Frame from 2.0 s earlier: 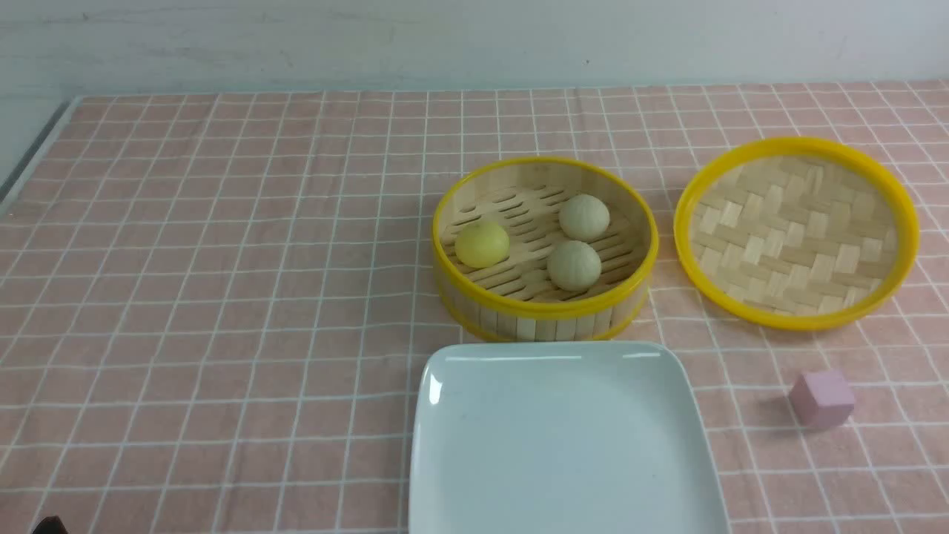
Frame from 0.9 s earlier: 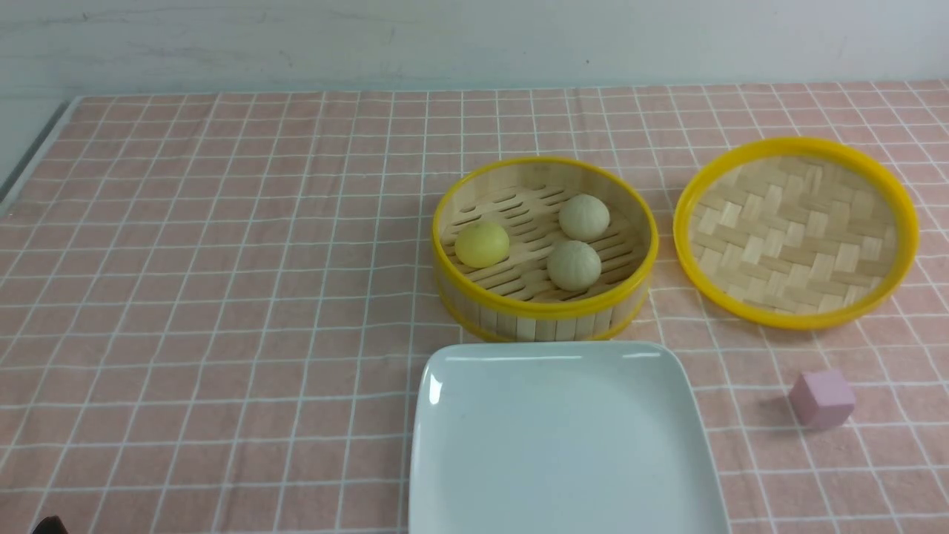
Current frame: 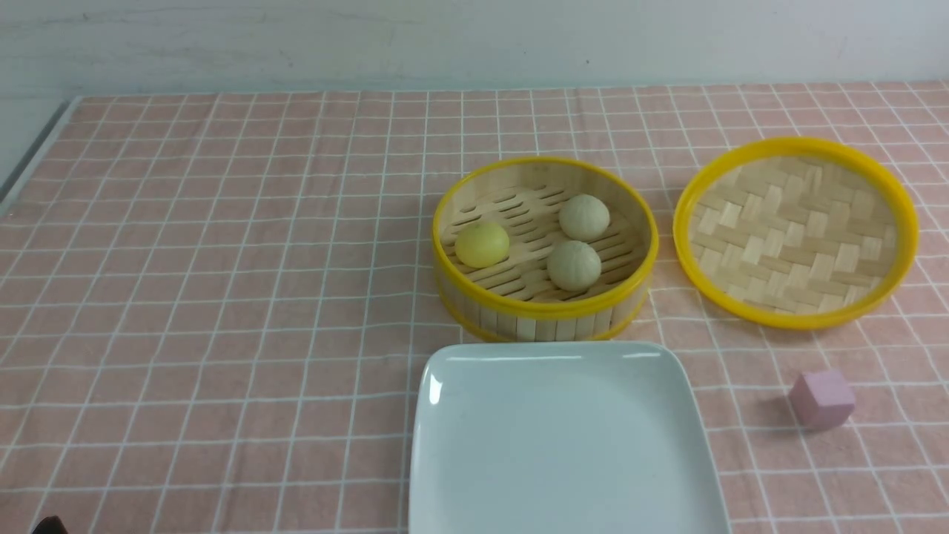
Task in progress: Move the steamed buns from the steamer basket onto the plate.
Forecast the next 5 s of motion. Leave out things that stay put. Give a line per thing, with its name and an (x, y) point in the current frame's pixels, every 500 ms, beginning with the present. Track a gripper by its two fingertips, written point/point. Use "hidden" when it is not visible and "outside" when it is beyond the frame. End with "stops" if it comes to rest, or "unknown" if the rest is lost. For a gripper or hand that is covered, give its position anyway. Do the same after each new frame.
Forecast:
white steamed bun: (574, 266) (574, 266) (574, 266) (574, 266) (574, 266) (574, 266) (574, 266) (572, 269) (565, 188) (599, 139) (644, 402)
robot's left gripper: outside outside/(51, 533) outside/(24, 445) (10, 474)/(58, 447) (115, 386)/(179, 395) (192, 309)/(246, 323) (203, 316)/(256, 335) stops
robot's right gripper: outside outside outside (933, 300)/outside (772, 180)/(786, 169) (607, 195)/(617, 184) (584, 247)/(598, 235) (564, 265)/(581, 250) (563, 208)/(564, 206) (610, 95)/(612, 94) (633, 399)/(634, 397)

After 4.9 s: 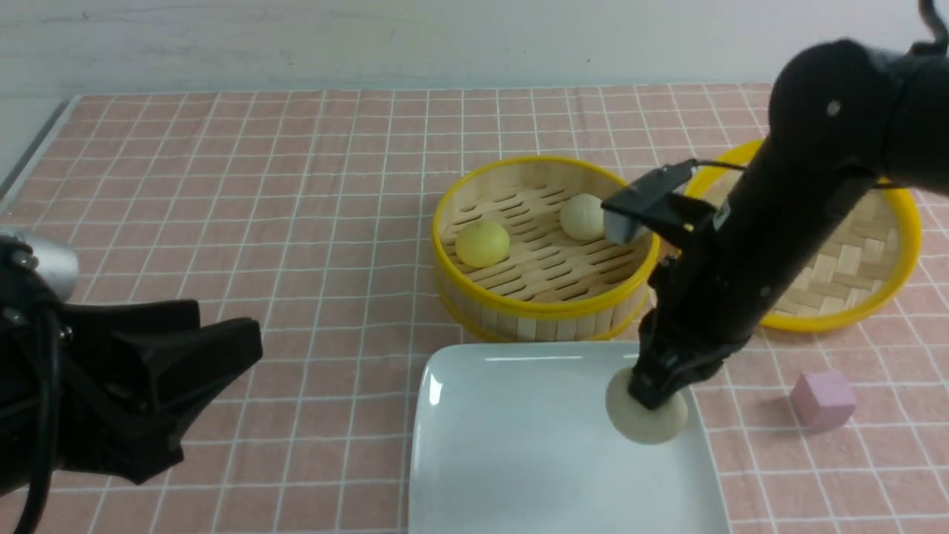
white steamed bun: (647, 405) (632, 392) (632, 412) stops
white steamed bun: (584, 217) (584, 217) (584, 217) (584, 217) (584, 217) (592, 221) (617, 202) (609, 260) (563, 398) (559, 408) (559, 414)
robot's left gripper: (202, 317)/(255, 337) (204, 319)/(257, 339) (204, 319)/(257, 339) (215, 331)/(267, 353) (217, 333)/(268, 355) (217, 333)/(267, 354) (218, 331)/(258, 348) stops
robot's right gripper: (641, 390)/(643, 388) (625, 385)/(627, 381) (595, 359)/(627, 319) (585, 171)/(618, 152) (570, 211)/(600, 195) (588, 207)/(590, 206) (672, 58)/(674, 56) (614, 335)/(615, 333) (557, 387)/(558, 386) (546, 403)/(560, 382) (535, 251)/(564, 212)

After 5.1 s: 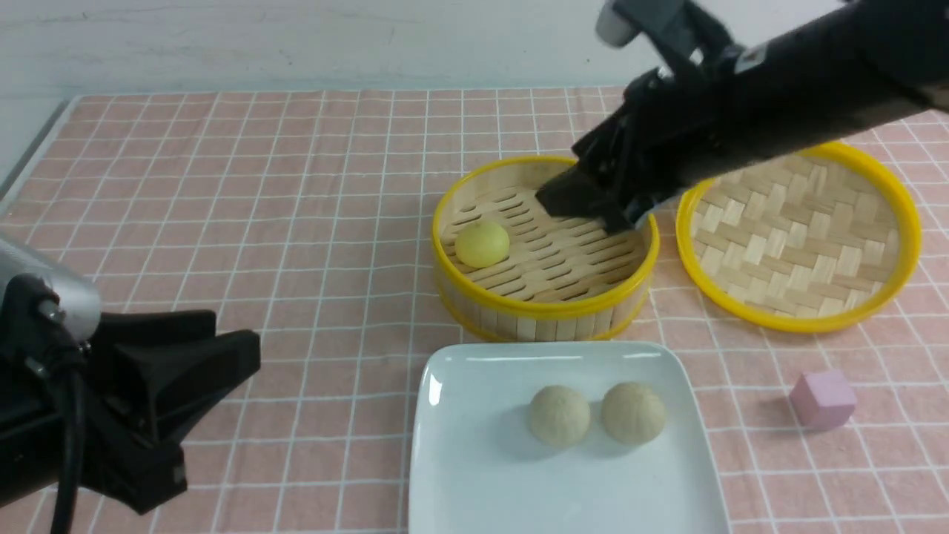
yellow steamed bun: (482, 243) (482, 243) (482, 243) (482, 243) (485, 241) (485, 211) (476, 165) (465, 283) (468, 409) (474, 422) (466, 434)
robot's left gripper: (216, 327)/(255, 349) (261, 284)/(297, 304) (414, 156)/(453, 177) (421, 187)/(458, 203) (460, 217)/(489, 247) (475, 233)/(478, 236) (480, 103)/(482, 104) (458, 291)/(460, 292) (468, 402)/(470, 403) (473, 410)/(485, 417) (464, 280)/(514, 315)
robot's right gripper: (547, 202)/(579, 161) (725, 104)/(776, 54) (756, 176)/(802, 126) (760, 189)/(805, 139) (764, 199)/(808, 148) (765, 202)/(808, 152) (766, 199)/(805, 154) (765, 196)/(805, 151) (764, 196)/(803, 151) (764, 196)/(803, 151) (758, 157)/(800, 112)

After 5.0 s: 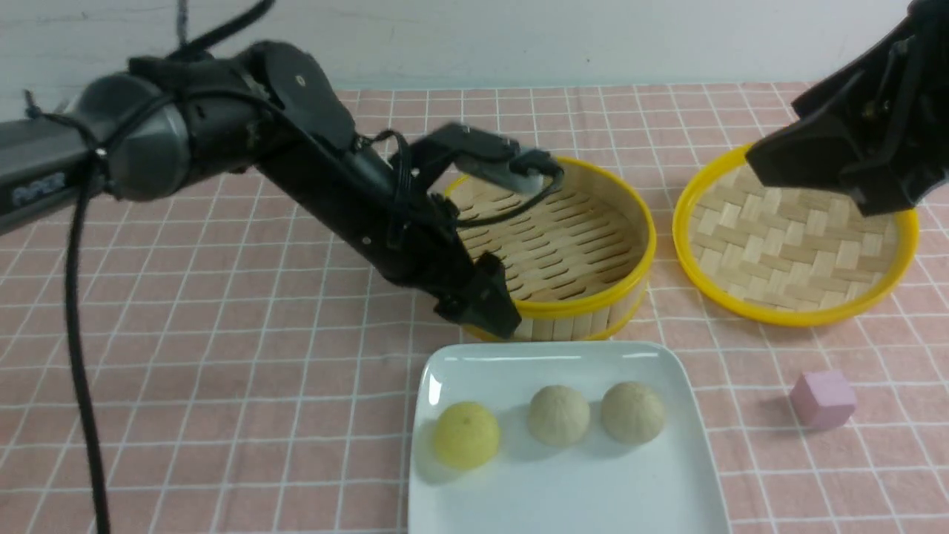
robot's left gripper: (465, 299)/(513, 332) (373, 46)/(436, 84) (358, 10)/(425, 49) (362, 8)/(429, 46) (363, 6)/(430, 44) (363, 6)/(431, 43) (370, 6)/(438, 40) (372, 6)/(439, 40) (372, 6)/(440, 39) (391, 6)/(461, 30) (393, 33)/(458, 60)
robot's right gripper: (758, 165)/(800, 120) outside outside outside outside outside outside outside outside stops

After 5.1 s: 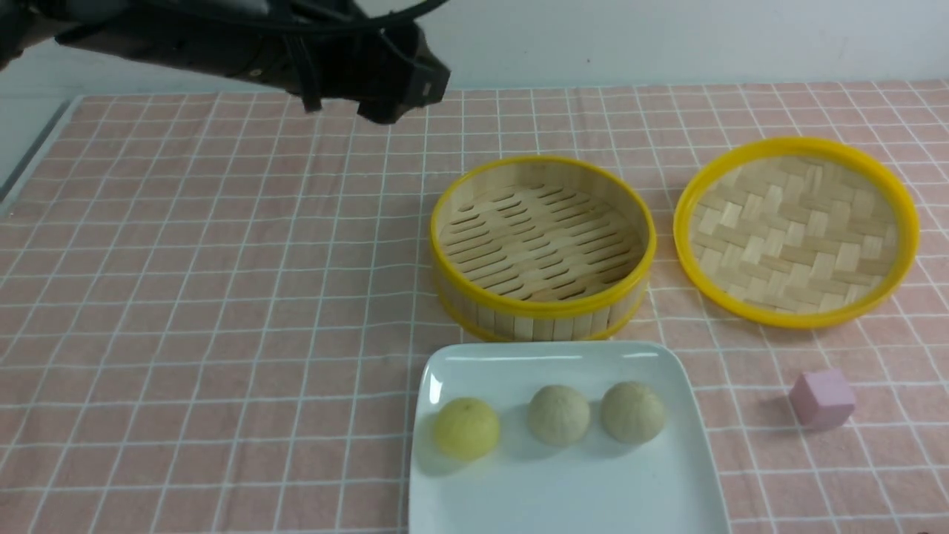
robot's left gripper: (375, 56)/(439, 85) (110, 280)/(185, 285) outside/(51, 426) outside/(66, 476) outside/(64, 479) outside/(61, 478) outside/(31, 499) outside/(19, 527) outside/(5, 533) stops

